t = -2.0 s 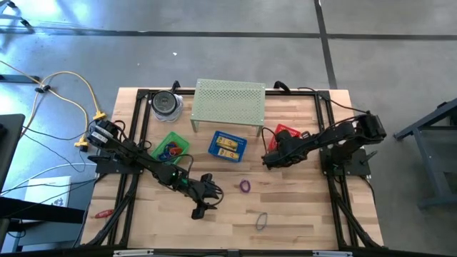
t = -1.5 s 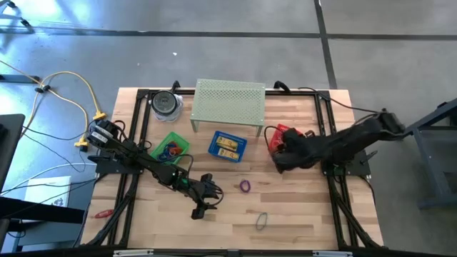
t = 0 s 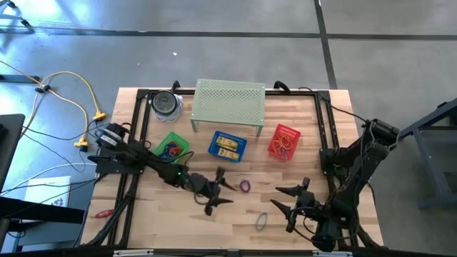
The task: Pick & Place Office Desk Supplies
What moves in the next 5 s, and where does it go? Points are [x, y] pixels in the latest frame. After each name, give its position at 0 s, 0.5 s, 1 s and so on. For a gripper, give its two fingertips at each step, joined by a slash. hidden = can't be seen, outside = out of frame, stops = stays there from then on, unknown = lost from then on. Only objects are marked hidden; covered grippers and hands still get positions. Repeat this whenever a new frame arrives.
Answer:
purple hair tie: [245, 186] [245, 186] [245, 186] [245, 186] [245, 186] [244, 189] [236, 195] [210, 184] hidden hidden hidden
robot's left gripper: [237, 192]/[234, 202] [246, 188]/[243, 198] [247, 187]/[244, 196] [247, 186]/[243, 194] [241, 184]/[239, 190] [238, 193]/[238, 193] [236, 199]/[235, 199] [213, 197]/[213, 197] [185, 165]/[185, 165] [176, 147]/[176, 147] [171, 147]/[171, 147]
robot's right gripper: [271, 199]/[276, 188] [270, 203]/[274, 193] [268, 204]/[272, 193] [268, 205]/[272, 194] [268, 205]/[272, 195] [268, 206]/[272, 195] [268, 207]/[271, 196] [268, 208]/[271, 197] [268, 206]/[271, 196] [267, 208]/[271, 197] [264, 203]/[268, 192]

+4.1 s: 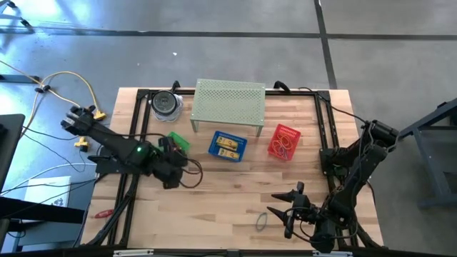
robot's left gripper: [182, 160]/[182, 161] [176, 148]/[176, 148] [170, 147]/[172, 149] [171, 143]/[174, 146] [202, 157]/[203, 161] [209, 188]/[209, 193] [210, 196]/[210, 201] stops
robot's right gripper: [268, 206]/[271, 196] [267, 208]/[271, 197] [263, 202]/[267, 192] [260, 200]/[264, 189] [257, 224]/[257, 210] [259, 217]/[259, 206] [261, 221]/[262, 210] [262, 217]/[262, 207] [262, 219]/[261, 211] [264, 211]/[263, 209] [266, 200]/[266, 200]

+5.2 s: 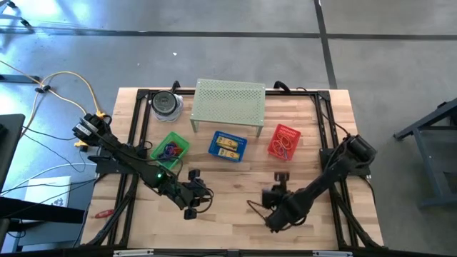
robot's left gripper: [210, 196]/[210, 201] [210, 196]/[210, 201] [208, 199]/[208, 204] [208, 200]/[207, 205] [208, 200]/[207, 205] [208, 200]/[208, 206] [208, 201]/[208, 206] [208, 201]/[208, 206] [208, 201]/[208, 206] [208, 201]/[208, 206] [207, 205]/[206, 210]
robot's right gripper: [272, 187]/[272, 187] [278, 151]/[278, 151] [291, 137]/[291, 137] [289, 138]/[293, 134] [287, 146]/[292, 140] [276, 156]/[281, 150] [274, 154]/[279, 148] [273, 155]/[279, 149] [276, 157]/[277, 154] [286, 158]/[286, 158] [277, 156]/[277, 156]

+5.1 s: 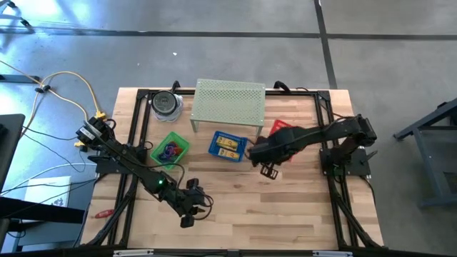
red plastic basket: [283, 140] [270, 120] [256, 99] [252, 100] stops
robot's left gripper: [206, 206]/[206, 212] [204, 211]/[204, 217] [207, 210]/[207, 216] [209, 208]/[208, 213] [208, 209]/[207, 214] [207, 212]/[206, 217] [207, 212]/[206, 217] [210, 212]/[208, 218] [222, 181]/[221, 186] [226, 160]/[226, 167] [227, 159]/[227, 165]
robot's right gripper: [274, 154]/[274, 154] [265, 133]/[265, 133] [253, 117]/[253, 117] [247, 112]/[247, 112] [246, 119]/[247, 118] [245, 122]/[246, 117] [247, 121]/[248, 113] [254, 153]/[255, 144] [265, 205]/[267, 194] [269, 236]/[271, 226] [260, 245]/[263, 234]

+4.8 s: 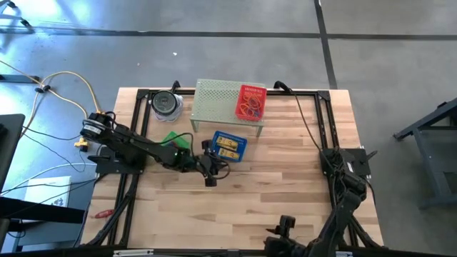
blue plastic basket: [228, 146] [228, 146] [228, 146] [228, 146] [227, 147] [226, 148] [222, 151] [207, 119] [205, 95] [208, 92] [213, 95]
robot's left gripper: [226, 158]/[226, 165] [228, 157]/[227, 168] [229, 147]/[229, 162] [225, 148]/[225, 163] [227, 151]/[227, 165] [226, 156]/[226, 160] [224, 163]/[224, 163] [209, 132]/[209, 132] [208, 105]/[208, 105] [210, 96]/[210, 96] [221, 101]/[221, 101]
robot's right gripper: [265, 238]/[267, 228] [259, 248]/[261, 237] [259, 248]/[262, 237] [258, 249]/[260, 240] [257, 250]/[260, 241] [257, 251]/[259, 241] [256, 250]/[258, 240] [255, 249]/[257, 239] [252, 245]/[255, 236] stops

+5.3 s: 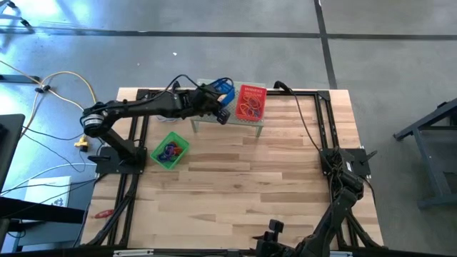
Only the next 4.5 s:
blue plastic basket: [216, 96] [218, 99] [218, 99] [218, 99] [218, 99] [218, 99] [217, 99] [213, 100] [218, 103] [222, 104]
robot's left gripper: [224, 103]/[224, 103] [225, 101]/[228, 103] [220, 105]/[222, 110] [212, 114]/[212, 120] [210, 110]/[209, 115] [209, 110]/[209, 116] [210, 111]/[209, 117] [215, 113]/[215, 115] [222, 113]/[222, 114] [228, 118]/[228, 118]

